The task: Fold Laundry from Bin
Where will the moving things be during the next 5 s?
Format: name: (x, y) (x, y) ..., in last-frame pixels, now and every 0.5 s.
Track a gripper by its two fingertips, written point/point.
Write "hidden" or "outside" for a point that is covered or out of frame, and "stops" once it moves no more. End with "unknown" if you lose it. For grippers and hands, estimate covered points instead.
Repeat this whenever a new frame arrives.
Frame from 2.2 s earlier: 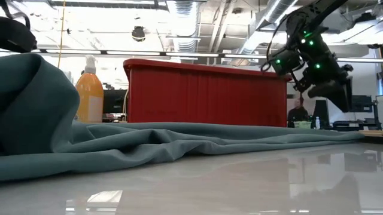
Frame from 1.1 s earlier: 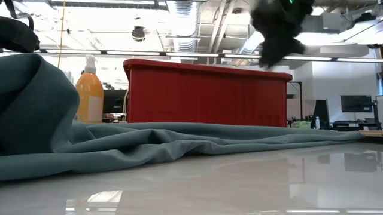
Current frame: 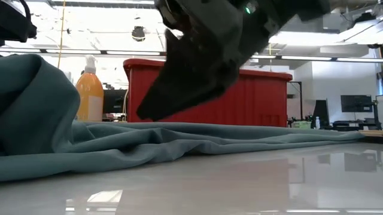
left gripper: outside outside outside outside outside (15, 113)/(24, 110) (15, 113)/(24, 110) (12, 116)/(21, 113) (10, 121)/(19, 118) (9, 124)/(18, 121) (9, 125)/(18, 122)
right gripper: (138, 115)/(152, 120) (142, 125)/(150, 135) (145, 136)/(148, 149) (144, 139)/(147, 148) (146, 143)/(149, 149) (147, 130)/(151, 135) (179, 149)/(189, 158) (220, 90)/(223, 94) (204, 112)/(208, 115) (192, 128)/(196, 130) (192, 135)/(198, 137)

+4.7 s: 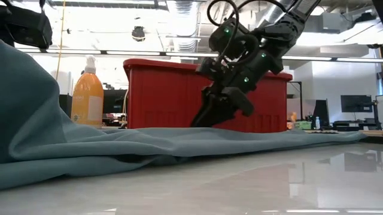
left gripper: (9, 125)/(18, 122) (9, 125)/(18, 122) (9, 125)/(18, 122) (7, 126)/(16, 123) (7, 126)/(16, 123) (8, 126)/(17, 123) (16, 125)/(24, 122) (50, 122)/(53, 119) (85, 119)/(83, 115) (112, 116)/(106, 113) (107, 116)/(102, 112)
right gripper: (187, 133)/(193, 135) (195, 136)/(202, 139) (194, 134)/(198, 136) (197, 134)/(200, 136) (225, 135)/(228, 136) (267, 134)/(270, 135) (301, 134)/(305, 135) (304, 135)/(309, 136) (307, 137)/(313, 137) (309, 138)/(316, 138) (312, 137)/(316, 137)

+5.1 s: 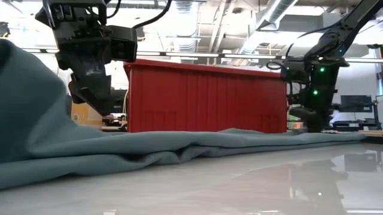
grey-blue pants: (96, 134) (125, 133) (123, 133) (120, 133) (119, 133) (119, 133) (116, 130) (111, 125) (109, 124) (110, 126) (111, 127)
left gripper: (106, 116)/(101, 112) (96, 121)/(92, 117) (87, 120)/(93, 115) outside outside outside outside outside outside outside outside
right gripper: (313, 137)/(316, 137) (312, 120)/(315, 120) (313, 121)/(316, 121) (297, 109)/(302, 111) (276, 93)/(284, 97) (256, 76)/(266, 84) (241, 58)/(254, 70) (226, 31)/(237, 47) (218, 18)/(228, 35) (180, 2)/(186, 20) (156, 3)/(167, 31)

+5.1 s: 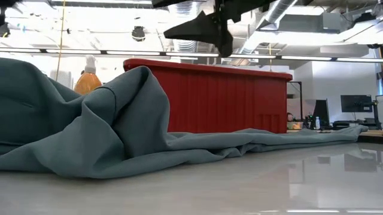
grey-blue pants: (111, 127) (111, 127) (111, 127) (111, 127) (112, 129) (113, 129) (107, 123) (105, 121) (114, 133) stops
right gripper: (152, 4)/(164, 35) (154, 2)/(165, 32) (155, 3)/(165, 33) (156, 13)/(163, 45) (156, 12)/(163, 44) (157, 13)/(164, 45) (177, 43)/(184, 67) (216, 103)/(222, 111) (234, 129)/(240, 131) stops

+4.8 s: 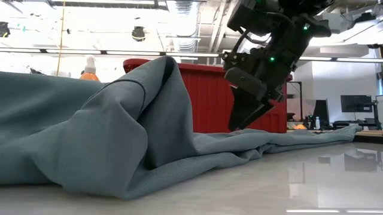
grey-blue pants: (114, 133) (115, 134) (116, 130) (119, 136) (130, 140) (136, 139) stops
right gripper: (229, 129)/(238, 130) (238, 135)/(245, 136) (251, 138)/(262, 137) (240, 126)/(256, 127) (229, 138)/(246, 141) (238, 140)/(252, 141) (243, 135)/(255, 135) (256, 118)/(268, 124) (257, 132)/(269, 137) (259, 132)/(271, 135) (262, 127)/(275, 128)

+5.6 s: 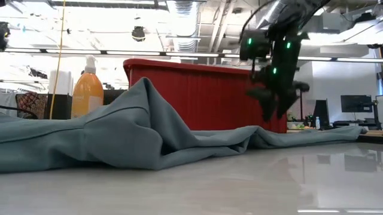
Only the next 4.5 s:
grey-blue pants: (136, 137) (136, 137) (136, 137) (136, 137) (136, 137) (136, 137) (134, 136) (141, 123) (147, 101) (199, 81)
left gripper: outside (120, 72)/(93, 75) (138, 93)/(117, 96) (151, 113)/(137, 114) (160, 121)/(149, 122) (172, 129)/(164, 129) (173, 128)/(169, 128) (165, 80)/(161, 80) outside outside
right gripper: (266, 121)/(279, 119) (277, 93)/(284, 94) (263, 105)/(269, 119) (230, 124)/(244, 145) (216, 127)/(235, 146) (215, 128)/(234, 146) (214, 131)/(229, 146) (225, 86)/(232, 95) outside outside

